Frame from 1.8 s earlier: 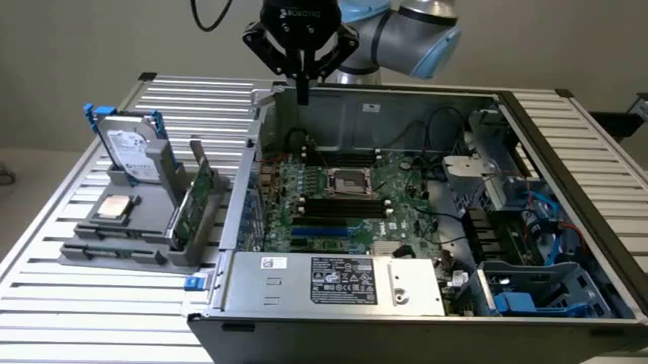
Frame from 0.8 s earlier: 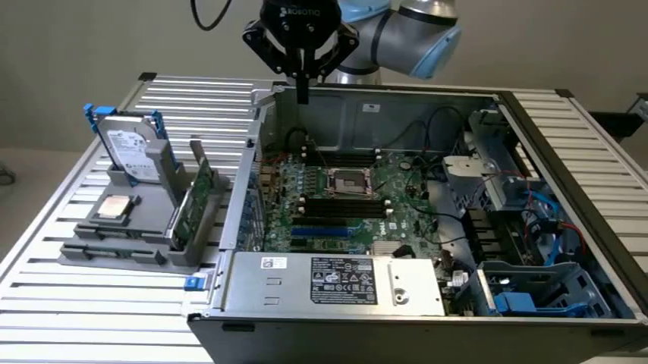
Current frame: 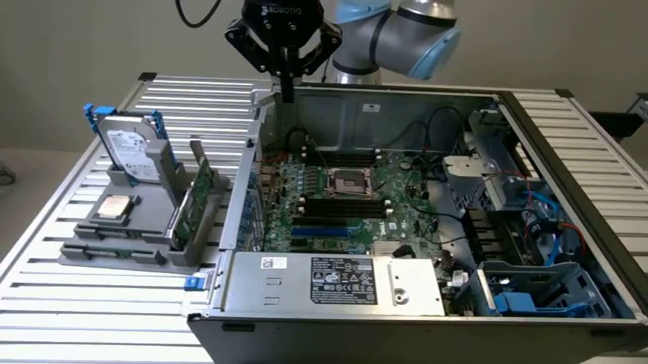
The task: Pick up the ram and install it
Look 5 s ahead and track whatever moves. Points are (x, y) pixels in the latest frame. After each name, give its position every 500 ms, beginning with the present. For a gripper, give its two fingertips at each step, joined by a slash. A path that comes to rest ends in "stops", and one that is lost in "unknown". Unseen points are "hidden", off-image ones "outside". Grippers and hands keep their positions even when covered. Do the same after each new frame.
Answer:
gripper: (291, 98)/(290, 98) (273, 98)/(272, 98) (253, 98)/(253, 98) (234, 99)/(234, 99) (217, 102)/(217, 102) (201, 107)/(200, 107) (184, 111)/(184, 111) (168, 115)/(168, 115) (150, 119)/(150, 119) (136, 127)/(135, 127) (122, 138)/(122, 138)

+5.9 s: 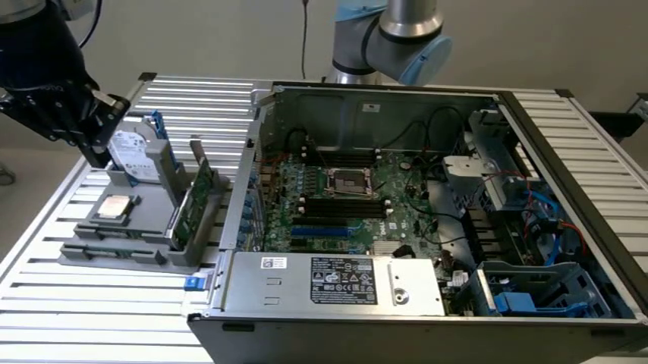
gripper: (104, 161)/(103, 161) (97, 171)/(96, 171) (94, 177)/(94, 177) (94, 180)/(94, 180) stops

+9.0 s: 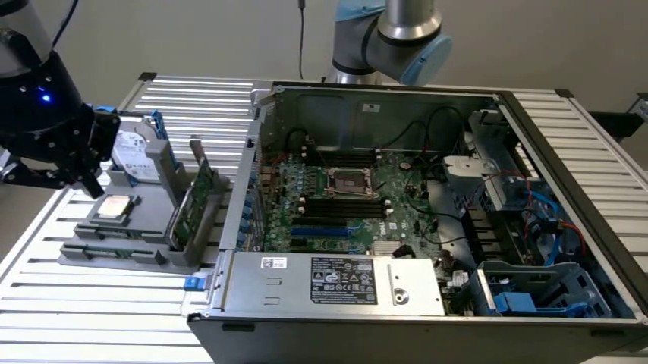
gripper: (95, 193)/(94, 193) (96, 194)/(96, 195) (99, 196)/(99, 196) (103, 198)/(102, 198) (106, 200)/(105, 200) (107, 201)/(107, 202) (104, 201)/(104, 202) (104, 198)/(98, 206) (101, 199)/(93, 212) (97, 204)/(89, 216) (99, 208)/(92, 220)

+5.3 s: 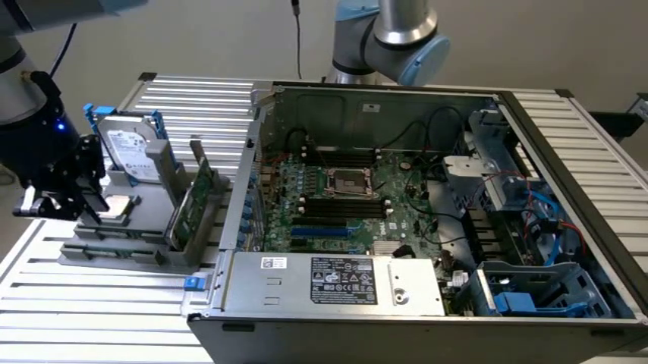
gripper: (101, 210)/(93, 223) (103, 214)/(96, 227) (105, 218)/(99, 230) (107, 222)/(102, 234) (109, 226)/(103, 238) (109, 231)/(104, 244) (109, 238)/(104, 251) (111, 242)/(106, 255) stops

